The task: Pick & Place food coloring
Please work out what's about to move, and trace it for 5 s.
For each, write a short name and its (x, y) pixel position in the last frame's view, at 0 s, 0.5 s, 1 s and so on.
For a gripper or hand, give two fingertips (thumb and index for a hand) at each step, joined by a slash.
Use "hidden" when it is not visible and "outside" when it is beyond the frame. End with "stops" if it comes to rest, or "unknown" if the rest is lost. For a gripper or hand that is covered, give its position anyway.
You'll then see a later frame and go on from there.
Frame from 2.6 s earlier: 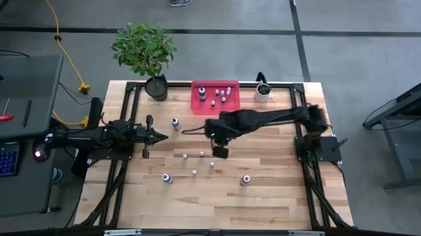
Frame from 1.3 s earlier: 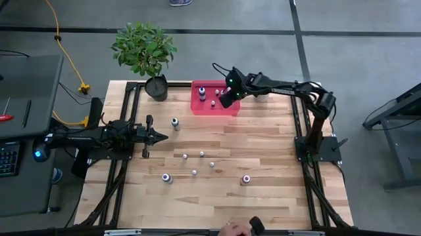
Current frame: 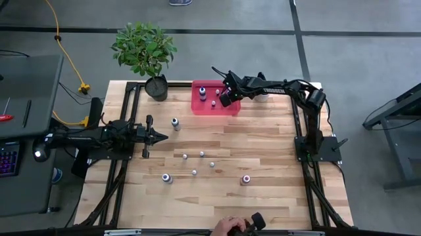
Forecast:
right gripper: (234, 96)/(232, 100) (235, 95)/(231, 100) (234, 89)/(228, 97) (225, 93)/(220, 102) (218, 121)/(216, 132) (212, 147)/(213, 159) (211, 156)/(212, 168) stops
human hand: (230, 235)/(244, 229) (231, 235)/(245, 230) (241, 235)/(250, 234) outside outside outside outside outside outside outside outside

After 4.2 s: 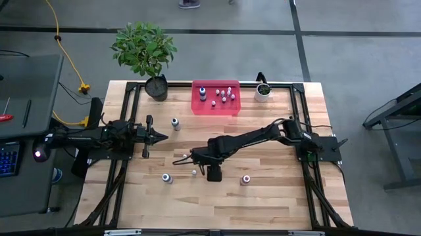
right gripper: (211, 158)/(212, 168) (211, 158)/(212, 168) (211, 158)/(212, 168) (211, 158)/(212, 168) (212, 158)/(212, 168) (212, 159)/(212, 168) (212, 161)/(212, 167) (212, 162)/(212, 166) (211, 161)/(211, 165) (212, 152)/(212, 156) (213, 129)/(212, 133)

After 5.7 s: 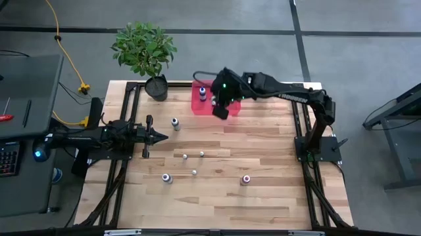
right gripper: (216, 97)/(214, 101) (220, 89)/(218, 92) (220, 93)/(217, 96) (220, 95)/(218, 98) (221, 96)/(218, 99) (221, 96)/(218, 100) (221, 96)/(218, 100) (223, 94)/(218, 100) (220, 85)/(213, 93) (212, 80)/(205, 90) (208, 96)/(204, 107)
human hand: outside (222, 235)/(232, 235) (215, 235)/(223, 228) (213, 234)/(220, 225) (213, 233)/(219, 224) (213, 233)/(218, 225) (213, 233)/(218, 225) (215, 233)/(220, 224) (206, 234)/(219, 225) outside outside

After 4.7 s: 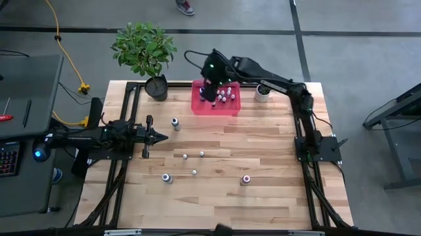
right gripper: (207, 80)/(201, 90) (209, 106)/(206, 117) (200, 132)/(198, 145) (199, 143)/(200, 155) (200, 146)/(202, 158) (200, 148)/(203, 158) (201, 149)/(203, 159) (201, 150)/(203, 158) (201, 151)/(203, 157) (201, 152)/(203, 156) (204, 143)/(204, 147)

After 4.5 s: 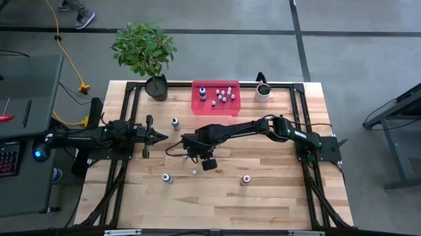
right gripper: (201, 152)/(203, 156) (204, 143)/(204, 147) (206, 122)/(205, 126) (216, 109)/(214, 112) (227, 98)/(225, 101) (232, 93)/(229, 96) (232, 96)/(229, 99) (232, 98)/(229, 101) (232, 96)/(228, 101) (233, 95)/(228, 101) (232, 90)/(225, 99)
human hand: outside outside outside outside (227, 235)/(242, 230) (237, 234)/(242, 228) (234, 231)/(237, 225) (232, 228)/(234, 223) (232, 229)/(234, 224) (232, 230)/(234, 225) (231, 234)/(239, 230)

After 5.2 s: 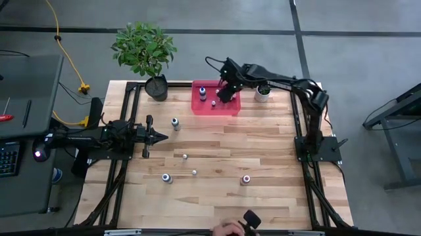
right gripper: (230, 88)/(224, 97) (224, 85)/(218, 95) (213, 96)/(209, 108) (198, 114)/(196, 127) (183, 127)/(181, 139) (184, 144)/(183, 156) (185, 149)/(185, 160) (185, 150)/(185, 161) stops

